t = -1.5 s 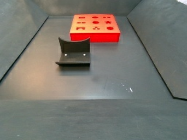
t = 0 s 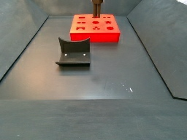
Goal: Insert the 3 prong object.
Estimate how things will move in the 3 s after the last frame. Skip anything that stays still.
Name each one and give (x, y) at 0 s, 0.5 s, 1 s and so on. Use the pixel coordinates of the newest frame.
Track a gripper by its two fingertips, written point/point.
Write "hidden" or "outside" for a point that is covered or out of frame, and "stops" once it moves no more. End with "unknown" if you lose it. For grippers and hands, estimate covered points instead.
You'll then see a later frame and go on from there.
brown three-prong peg: (97, 5) (98, 12) (98, 16) (98, 20) (98, 23) (98, 24) (98, 25)
robot gripper: (91, 1)/(104, 1) (92, 9)/(104, 9) (92, 14)/(104, 14) (92, 18)/(104, 18) (93, 21)/(104, 21) (93, 22)/(104, 22) (93, 23)/(104, 23)

